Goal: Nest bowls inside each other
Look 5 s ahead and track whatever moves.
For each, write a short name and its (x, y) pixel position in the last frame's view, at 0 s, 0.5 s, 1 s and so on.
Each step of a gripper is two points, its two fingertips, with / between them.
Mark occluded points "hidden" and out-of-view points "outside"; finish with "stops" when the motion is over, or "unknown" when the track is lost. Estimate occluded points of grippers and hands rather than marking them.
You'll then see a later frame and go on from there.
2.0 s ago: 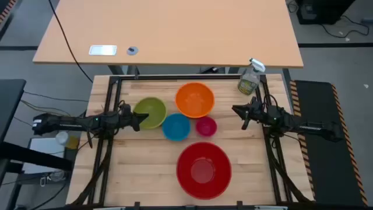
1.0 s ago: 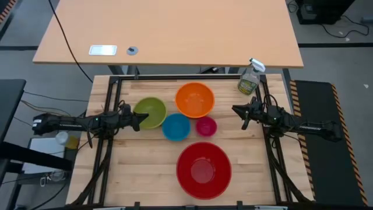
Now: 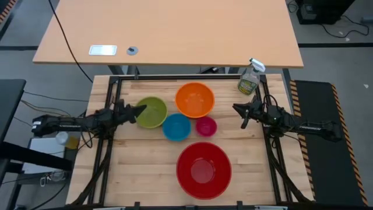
robot's left gripper: (147, 106)/(147, 106) (142, 99)/(142, 99) (140, 106)/(140, 106) (147, 108)/(148, 110) (145, 109)/(148, 113) (149, 112)/(153, 115) (157, 107)/(162, 109) (158, 108)/(162, 110) stops
robot's right gripper: (233, 105)/(234, 104) (241, 94)/(241, 93) (245, 88)/(245, 88) (225, 101)/(225, 100) (205, 118)/(206, 114) (207, 108)/(212, 103) (215, 100)/(221, 97) (210, 97)/(216, 95) (210, 100)/(213, 98) (211, 98)/(211, 98) (206, 97)/(207, 97)

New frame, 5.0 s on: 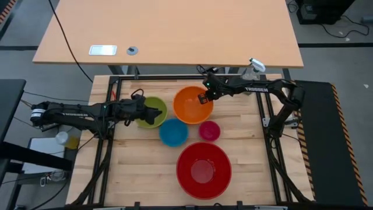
orange bowl: (193, 105) (191, 103) (194, 129) (202, 162) (205, 173) (204, 171) stops
robot's left gripper: (158, 109)/(162, 112) (160, 110)/(163, 112) (165, 118)/(165, 122) (164, 130)/(162, 136) (164, 129)/(162, 135) (164, 128)/(163, 135) (161, 126)/(162, 132) (159, 120)/(162, 125) (141, 107)/(146, 112) (132, 102)/(137, 105) (135, 102)/(141, 104)
robot's right gripper: (206, 97)/(207, 97) (203, 95)/(203, 95) (199, 116)/(200, 115) (204, 146)/(204, 146) (206, 153)/(206, 152) (207, 151)/(208, 150) (207, 152)/(209, 148) (206, 145)/(208, 140) (204, 135)/(207, 130) (204, 133)/(206, 128) (204, 131)/(206, 126)

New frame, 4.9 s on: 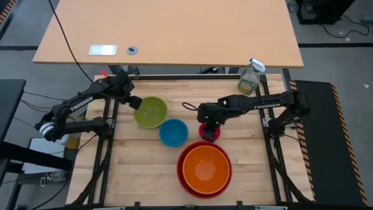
green bowl: (150, 112) (151, 112) (151, 113) (152, 113) (157, 104) (170, 117) (182, 142) (200, 156) (212, 165) (210, 166) (206, 168)
robot's left gripper: (132, 101)/(138, 104) (137, 105)/(142, 107) (141, 108)/(142, 108) (141, 107)/(142, 107) (146, 94)/(146, 94) (162, 105)/(163, 106) (176, 129)/(176, 129) (193, 144)/(193, 144) (203, 151)/(204, 152) (200, 151)/(201, 151) (197, 152)/(197, 153)
robot's right gripper: (204, 132)/(206, 126) (204, 131)/(206, 125) (203, 129)/(205, 123) (203, 129)/(205, 123) (205, 123)/(208, 118) (214, 110)/(217, 105) (224, 104)/(228, 99) (232, 110)/(236, 106) stops

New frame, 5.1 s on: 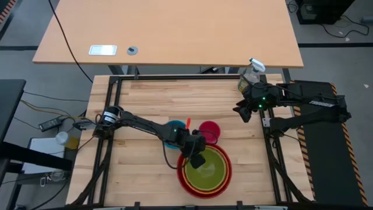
blue bowl: (175, 134) (175, 134) (175, 134) (175, 134) (175, 134) (175, 134) (175, 135) (170, 139) (177, 126) (188, 145) (199, 162)
robot's left gripper: (198, 152)/(198, 153) (196, 153)/(198, 157) (196, 150)/(199, 155) (183, 125)/(186, 130) (173, 117)/(176, 121) (169, 118)/(171, 124) (166, 127)/(167, 130) (166, 129)/(166, 129) (172, 117)/(172, 117) (183, 133)/(183, 133) (194, 151)/(195, 151)
robot's right gripper: (233, 109)/(236, 105) (233, 109)/(236, 105) (233, 109)/(236, 105) (232, 109)/(235, 105) (231, 107)/(234, 103) (229, 107)/(233, 102) (226, 107)/(229, 103) stops

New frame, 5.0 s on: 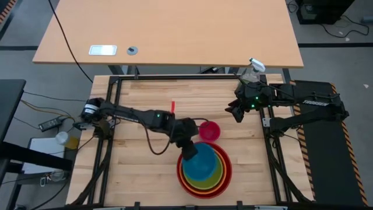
blue bowl: (199, 162) (203, 166) stops
small pink bowl: (209, 131) (209, 131) (209, 131) (209, 131) (209, 131) (209, 131) (209, 131) (207, 131) (206, 125) (207, 127) (209, 157)
robot's left gripper: (194, 151)/(195, 151) (200, 158)/(200, 158) (198, 157)/(198, 157) (196, 156)/(197, 158) (194, 149)/(197, 156) (181, 131)/(182, 138) (159, 123)/(162, 129) (157, 122)/(160, 128) (162, 122)/(165, 129) (168, 123)/(171, 129) (169, 117)/(172, 124)
robot's right gripper: (225, 110)/(228, 106) (226, 111)/(228, 107) (227, 117)/(229, 112) (227, 118)/(229, 113) (226, 122)/(229, 118) (216, 127)/(219, 123) (214, 129)/(216, 124) (211, 126)/(211, 126) (208, 119)/(208, 119) (208, 115)/(208, 115) (205, 149)/(205, 148)

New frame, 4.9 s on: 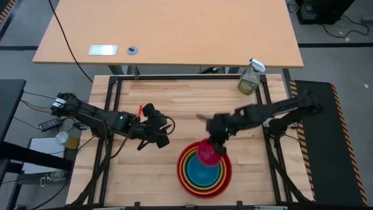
small pink bowl: (210, 152) (203, 176) (204, 172) (204, 168) stops
robot's left gripper: (168, 118)/(171, 125) (169, 115)/(172, 122) (169, 115)/(172, 121) (169, 115)/(172, 121) (170, 117)/(173, 124) (154, 110)/(156, 115) (138, 105)/(140, 109) (136, 107)/(137, 110) (142, 110)/(143, 113) stops
robot's right gripper: (207, 142)/(207, 142) (202, 168)/(202, 167) (202, 167)/(202, 167) (203, 162)/(204, 157) (202, 147)/(203, 142) (210, 118)/(211, 114) (225, 99)/(225, 97) (230, 100)/(229, 100) stops

